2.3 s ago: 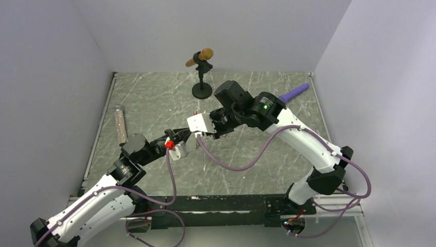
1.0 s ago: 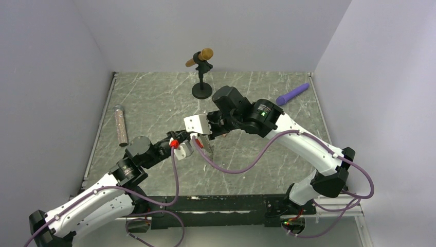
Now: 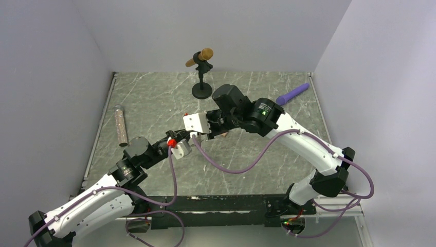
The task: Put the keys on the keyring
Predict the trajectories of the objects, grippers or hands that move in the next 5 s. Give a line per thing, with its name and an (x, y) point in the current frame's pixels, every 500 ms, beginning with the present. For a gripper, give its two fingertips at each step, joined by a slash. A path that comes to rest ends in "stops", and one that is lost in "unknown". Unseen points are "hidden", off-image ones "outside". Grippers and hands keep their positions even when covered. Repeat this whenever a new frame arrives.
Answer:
red keyring with chain and keys: (194, 133) (198, 137) (201, 142) (201, 140) stops

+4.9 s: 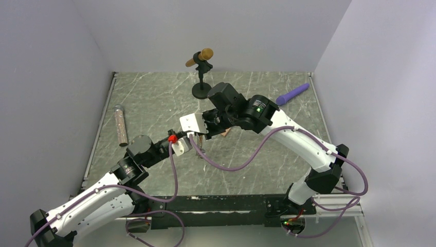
robot's right gripper: (202, 128)/(202, 128) (201, 130)/(201, 130) (201, 131)/(201, 131) (202, 132)/(202, 132) (203, 133)/(203, 133) (204, 133)/(204, 133) (205, 133)/(205, 133) (205, 129)/(205, 129) (206, 128)/(205, 127) (216, 124)/(214, 114) (208, 120)/(208, 116)

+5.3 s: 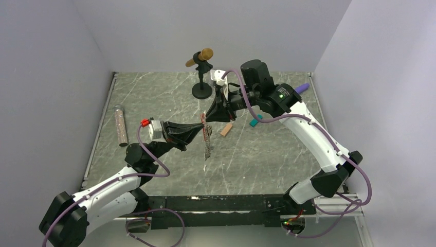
robot's left gripper: (203, 124)/(203, 124) (203, 124)/(203, 124) (203, 124)/(203, 124) (203, 124)/(203, 124) (204, 124)/(204, 124) (204, 124)/(204, 124) (203, 125)/(205, 131) (204, 124)/(206, 131) (208, 127)/(209, 133) (211, 128)/(211, 129) (210, 128)/(210, 128)
robot's right gripper: (205, 120)/(205, 117) (205, 124)/(205, 120) (207, 122)/(207, 120) (207, 124)/(207, 122) (207, 124)/(207, 124) (207, 124)/(207, 124) (209, 127)/(209, 127) stops

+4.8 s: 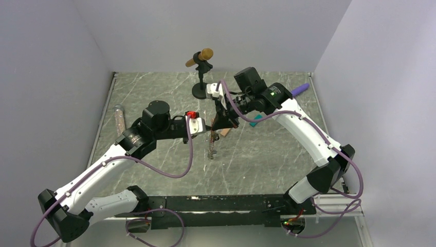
red keyring with chain and keys: (213, 139) (210, 141) (210, 138) (208, 133) (206, 130) (206, 133) (207, 133) (208, 130) (205, 131) (207, 129) (212, 134)
robot's left gripper: (211, 129)/(211, 129) (209, 132)/(209, 132) (206, 127)/(206, 127) (205, 120)/(205, 120) (205, 120)/(205, 120) (205, 120)/(205, 120) (204, 120)/(204, 120) (204, 119)/(204, 119) (203, 117)/(203, 117) (205, 117)/(205, 117) (209, 121)/(209, 121)
robot's right gripper: (212, 129)/(212, 129) (210, 130)/(210, 125) (214, 127)/(214, 121) (213, 126)/(213, 118) (211, 123)/(210, 118) (210, 121)/(210, 118) (211, 121)/(210, 118) (210, 120)/(210, 120) (210, 122)/(210, 122) (212, 124)/(212, 122) (214, 125)/(213, 120)

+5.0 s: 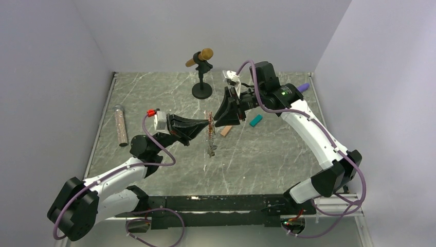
red keyring with chain and keys: (212, 134) (211, 135) (212, 134) (218, 137) (221, 138) (221, 142) stops
robot's left gripper: (208, 121)/(208, 121) (209, 121)/(209, 121) (208, 120)/(209, 125) (209, 122)/(210, 132) (221, 135)/(221, 140) (218, 128)/(219, 133) (219, 128)/(220, 133) (221, 131)/(221, 134) stops
robot's right gripper: (214, 125)/(213, 120) (212, 125)/(212, 125) (214, 122)/(214, 122) (220, 132)/(220, 132) (222, 134)/(222, 134) stops

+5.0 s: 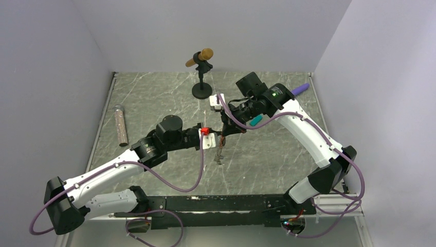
red keyring with chain and keys: (221, 143) (219, 144) (216, 141) (215, 137) (215, 134) (216, 135) (216, 136) (217, 135) (216, 135) (220, 136) (219, 134)
robot's left gripper: (221, 133)/(221, 133) (219, 135)/(219, 135) (215, 130)/(215, 130) (212, 126)/(212, 126) (213, 124)/(213, 124) (214, 124)/(214, 124) (213, 123)/(213, 123) (214, 124)/(214, 124) stops
robot's right gripper: (222, 135)/(222, 135) (222, 137)/(221, 132) (222, 136)/(221, 133) (221, 134)/(221, 129) (220, 128)/(220, 122) (219, 123)/(218, 123) (219, 124)/(219, 124) (220, 129)/(220, 129) (220, 128)/(220, 127) (224, 123)/(223, 120) (221, 126)/(220, 122)

